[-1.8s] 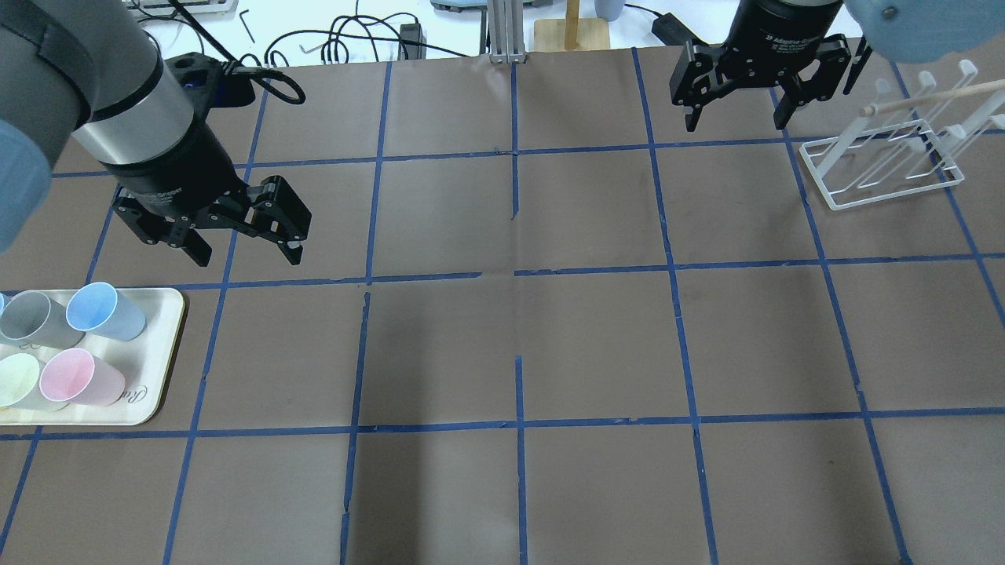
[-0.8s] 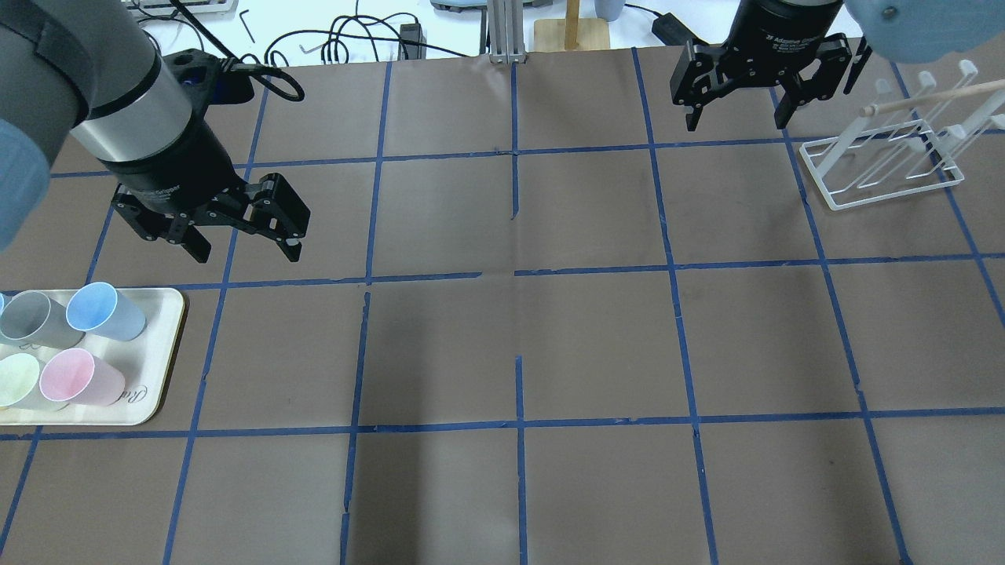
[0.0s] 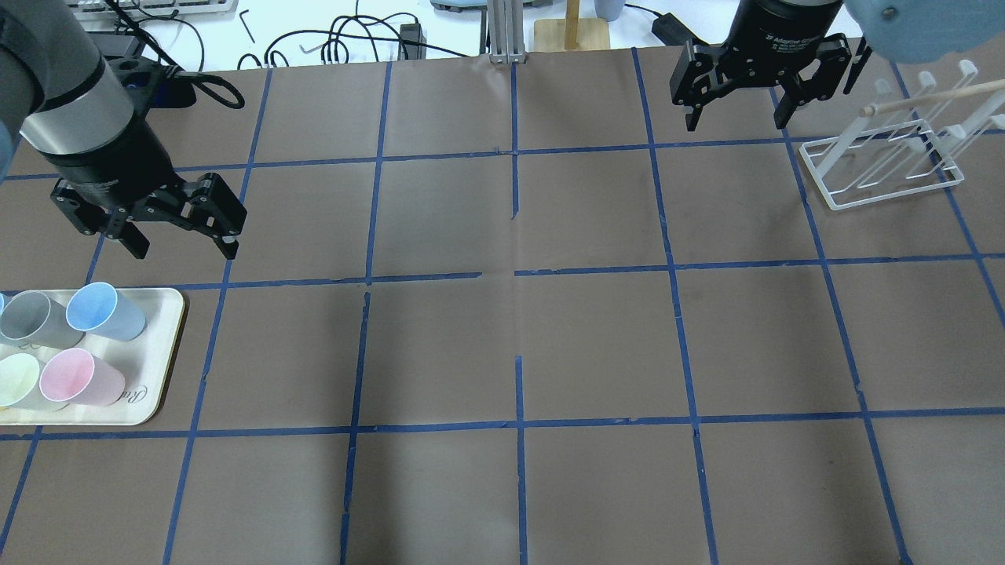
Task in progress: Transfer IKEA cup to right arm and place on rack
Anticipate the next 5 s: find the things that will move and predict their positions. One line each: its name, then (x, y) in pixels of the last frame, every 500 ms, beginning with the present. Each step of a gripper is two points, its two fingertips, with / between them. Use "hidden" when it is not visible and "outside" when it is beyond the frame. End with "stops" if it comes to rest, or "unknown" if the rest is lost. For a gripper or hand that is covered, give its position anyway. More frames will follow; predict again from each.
light blue plastic cup: (107, 312) (107, 312) (107, 312) (107, 312) (107, 312) (107, 312) (107, 312) (128, 289) (197, 253) (308, 209) (418, 148)
robot's left gripper: (120, 244)/(197, 248) (36, 243)/(101, 257) (7, 260)/(60, 280) (38, 265)/(77, 285) (59, 277)/(92, 296) (73, 292)/(103, 309) (84, 308)/(95, 314) (101, 298)/(102, 298) (161, 247)/(162, 247) (282, 210)/(283, 210) (406, 179)/(407, 178)
robot's right gripper: (694, 124)/(775, 122) (694, 124)/(775, 122) (694, 125)/(775, 123) (693, 126)/(774, 124) (693, 125)/(773, 124) (692, 125)/(773, 123) (692, 125)/(772, 123) (691, 124)/(771, 123) (691, 125)/(771, 123) (692, 125)/(772, 124) (720, 120)/(796, 110)

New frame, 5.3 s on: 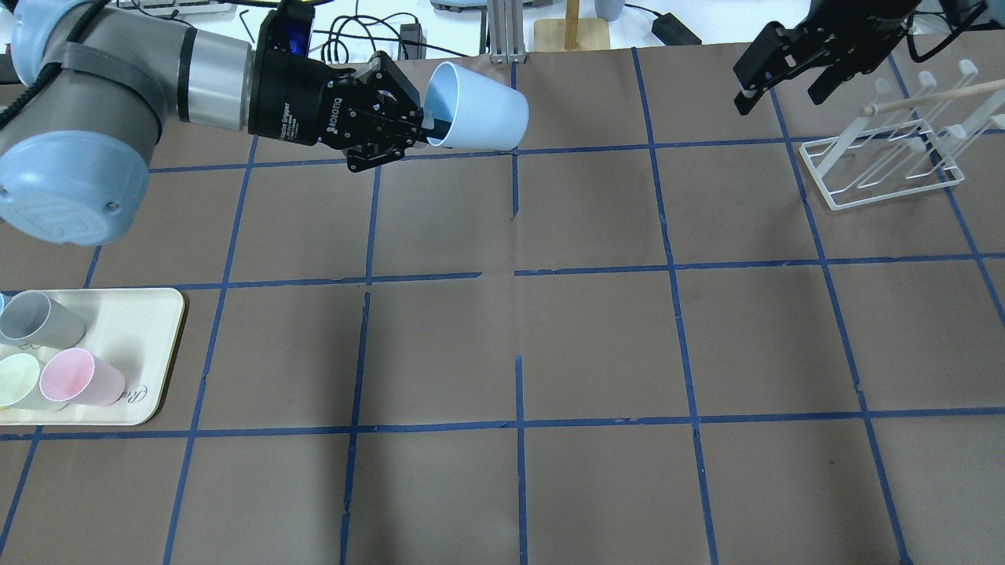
light blue plastic cup: (476, 108) (512, 95) (577, 129) (587, 160) (590, 172) stops
robot's left gripper: (457, 142)/(458, 140) (502, 137)/(502, 134) (556, 173)/(557, 171) (566, 206)/(566, 203) (569, 206)/(569, 204) (569, 209)/(569, 206) stops
robot's right gripper: (741, 108)/(809, 98) (711, 66)/(756, 80) (667, 38)/(698, 95) (656, 53)/(687, 136) (655, 67)/(683, 149) (645, 104)/(673, 192) (640, 119)/(668, 210) (633, 125)/(659, 217) (626, 136)/(648, 222) (620, 137)/(640, 221) (593, 128)/(613, 213)

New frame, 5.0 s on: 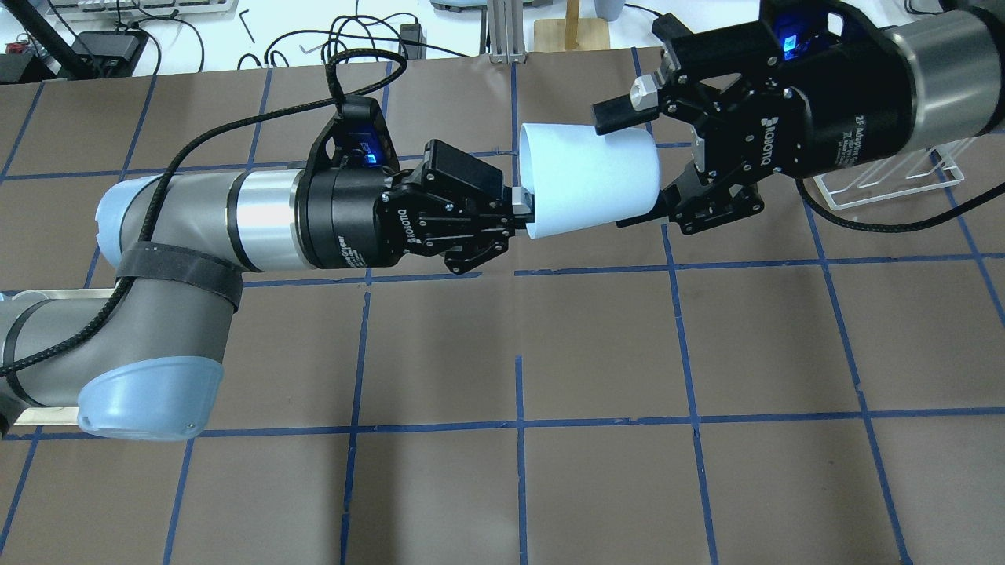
light blue plastic cup: (587, 179) (587, 179) (584, 180) (586, 178) (591, 177) (623, 188) (800, 198) (903, 171) (957, 140) (952, 119) (938, 125)
robot's left gripper: (569, 215)/(569, 212) (569, 214)/(569, 212) (569, 215)/(569, 213) (564, 235)/(566, 191) (530, 249)/(535, 174) (465, 253)/(489, 186) (375, 256)/(423, 207) (234, 269)/(309, 254) (182, 272)/(266, 267) (195, 273)/(276, 266) (204, 272)/(284, 265)
robot's right gripper: (593, 128)/(613, 213) (588, 129)/(607, 209) (583, 140)/(600, 202) (584, 139)/(600, 201) (589, 139)/(606, 200) (655, 163)/(674, 209) (789, 180)/(825, 190) (919, 149)/(970, 130) (948, 130)/(997, 101) (936, 113)/(983, 86) (924, 121)/(968, 96)

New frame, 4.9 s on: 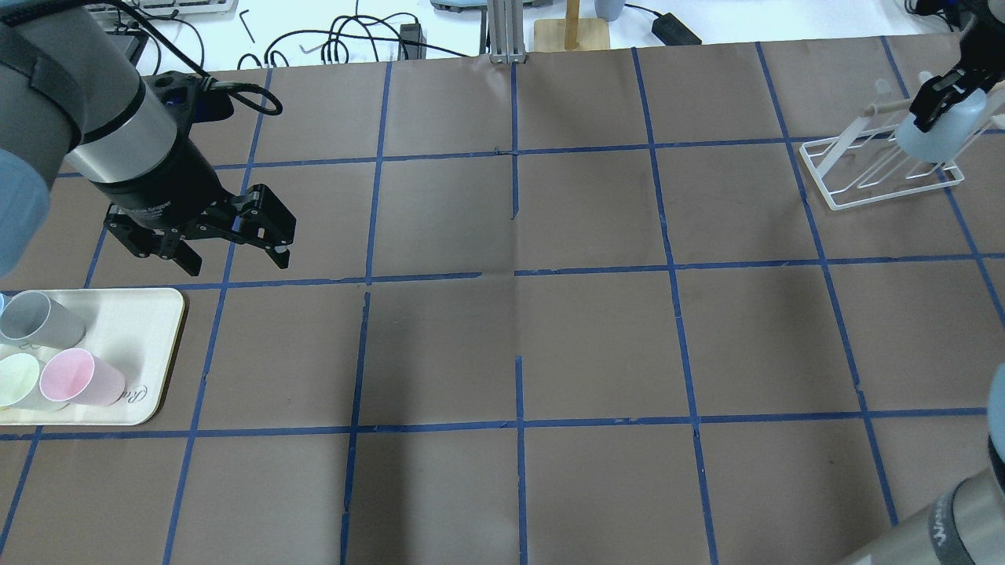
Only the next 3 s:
light blue plastic cup: (942, 124) (929, 128) (916, 141) (903, 155) (895, 163) stops
robot's right gripper: (926, 120)/(971, 94) (917, 124)/(960, 99) (897, 125)/(950, 97) (901, 96)/(962, 68) (806, 85)/(879, 78) (698, 134)/(780, 132) (702, 124)/(785, 121)

